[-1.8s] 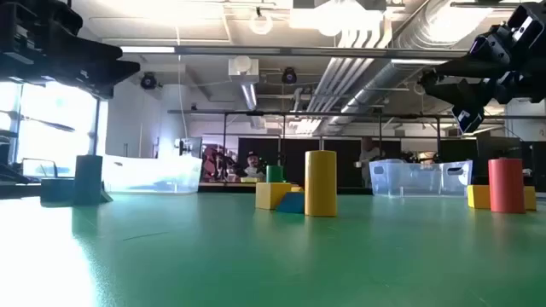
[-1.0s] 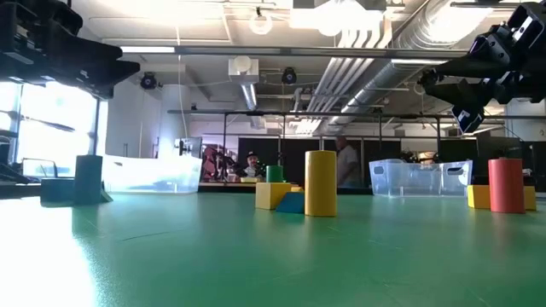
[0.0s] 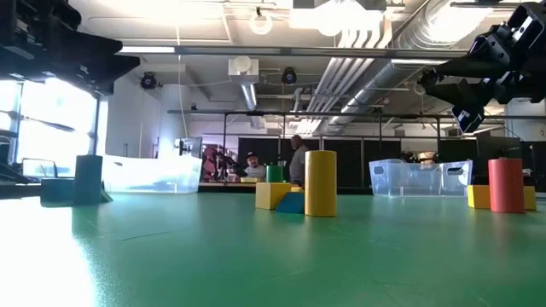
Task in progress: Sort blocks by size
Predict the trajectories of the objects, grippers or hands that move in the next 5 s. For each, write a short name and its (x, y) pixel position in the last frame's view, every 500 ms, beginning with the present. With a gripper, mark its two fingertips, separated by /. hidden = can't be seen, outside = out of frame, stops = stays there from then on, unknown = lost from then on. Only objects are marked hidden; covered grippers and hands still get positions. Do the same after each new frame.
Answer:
blue cube: (58, 190) (58, 190) (58, 190) (58, 190) (58, 190) (58, 190) (58, 190) (57, 190) (58, 190) (52, 186) (90, 149)
robot's left gripper: (141, 62)/(125, 48) (139, 53)/(121, 36) (147, 57)/(139, 39) (131, 98)/(132, 90) (91, 134)/(81, 136) (64, 160)/(44, 165) (66, 162)/(55, 169) (45, 185)/(41, 194) (59, 186)/(60, 192) (53, 194)/(53, 197) (91, 149)/(92, 151)

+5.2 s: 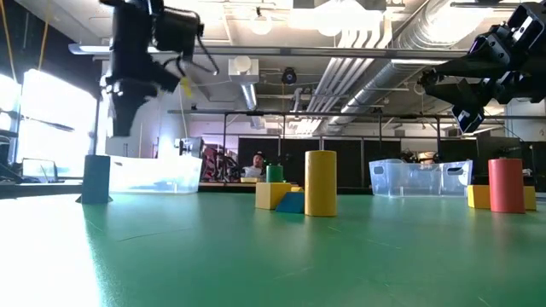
blue cube: (119, 127) (132, 150) (145, 173) (150, 183) stops
robot's left gripper: (124, 128)/(126, 131) (158, 131)/(163, 133) (146, 175)/(152, 177) (146, 184)/(153, 187) (149, 179)/(157, 182) (176, 131)/(185, 130) (252, 77)/(251, 73) (286, 133)/(288, 133) (277, 167)/(282, 168) stops

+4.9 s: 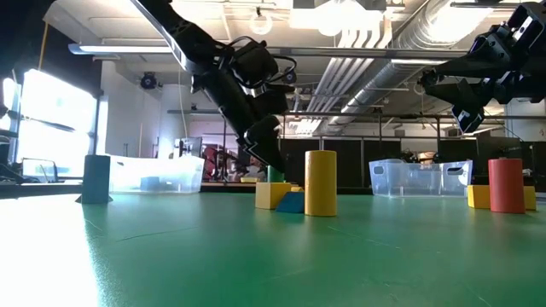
green cylinder: (276, 182) (278, 180) (292, 146) (302, 83) (306, 47) (308, 35) (308, 26) (310, 16) (312, 2) (309, 2) (333, 32)
robot's left gripper: (277, 170)/(282, 172) (279, 170)/(281, 171) (296, 128)/(297, 129) (296, 54)/(298, 51) (298, 35)/(301, 30) (298, 29)/(301, 24) (299, 24)/(301, 19) (299, 1)/outside outside outside (278, 73)/(286, 74)
robot's right gripper: (434, 73)/(426, 91) (434, 73)/(426, 91) (425, 64)/(419, 82) (421, 45)/(414, 62) outside/(415, 17) (396, 46)/(384, 61) (350, 33)/(342, 48) (335, 23)/(327, 41) outside/(316, 4) outside/(316, 6) (337, 26)/(339, 36)

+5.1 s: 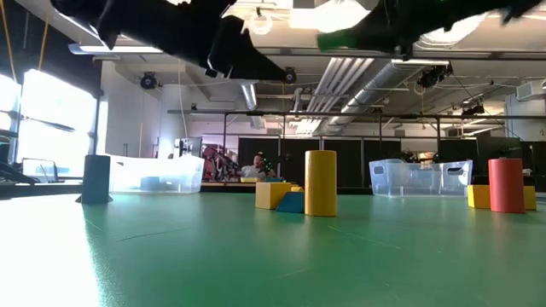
green cylinder: (340, 39) (384, 98) (388, 133) (392, 167) (393, 181) stops
robot's left gripper: (277, 77)/(284, 78) (264, 72)/(274, 76) (248, 74)/(257, 82) (248, 74)/(257, 82) (248, 74)/(257, 82) (248, 74)/(257, 81) (247, 77)/(256, 83) (248, 76)/(257, 81) (253, 70)/(263, 73) (254, 70)/(265, 70) (259, 77)/(271, 74)
robot's right gripper: (347, 38)/(350, 45) (389, 96)/(395, 96) (397, 157)/(403, 158) (392, 171)/(399, 171) (390, 171)/(399, 171) (390, 155)/(401, 155) (388, 117)/(396, 118) (383, 77)/(384, 91) (382, 47)/(381, 63) (373, 57)/(373, 72) (424, 97)/(421, 109)

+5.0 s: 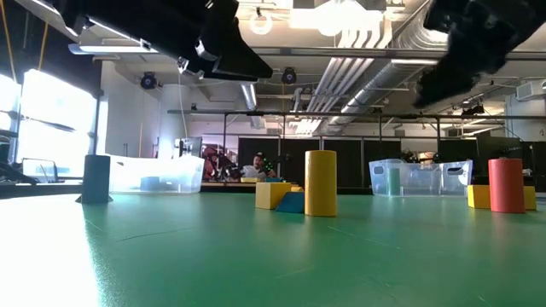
yellow cube: (522, 198) (522, 198) (522, 198) (517, 189) (494, 144) hidden hidden hidden hidden hidden hidden
robot's left gripper: (259, 77)/(271, 74) (259, 77)/(271, 74) (259, 77)/(271, 74) (259, 77)/(271, 74) (259, 78)/(270, 76) (258, 79)/(269, 77) (258, 79)/(269, 77) (258, 79)/(269, 77) (258, 79)/(269, 77) (259, 77)/(270, 73) (272, 63)/(281, 53)
robot's right gripper: (424, 97)/(421, 109) (534, 160)/(529, 162) (519, 197)/(515, 194) (523, 210)/(521, 208) (496, 142)/(496, 142) outside outside outside outside (481, 44)/(477, 58) (385, 29)/(377, 49)

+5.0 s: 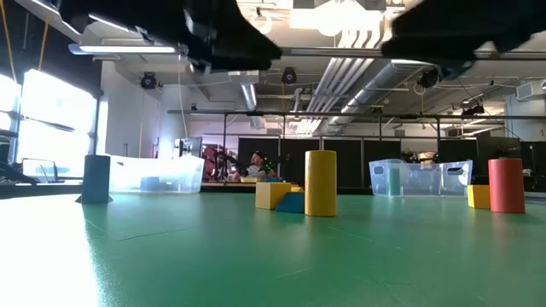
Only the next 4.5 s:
robot's left gripper: (272, 63)/(281, 53) (230, 10)/outside outside outside outside outside outside outside outside (156, 64)/(154, 65)
robot's right gripper: (385, 29)/(377, 49) (356, 54)/(349, 67) (356, 56)/(349, 68) (348, 59)/(342, 70) stops

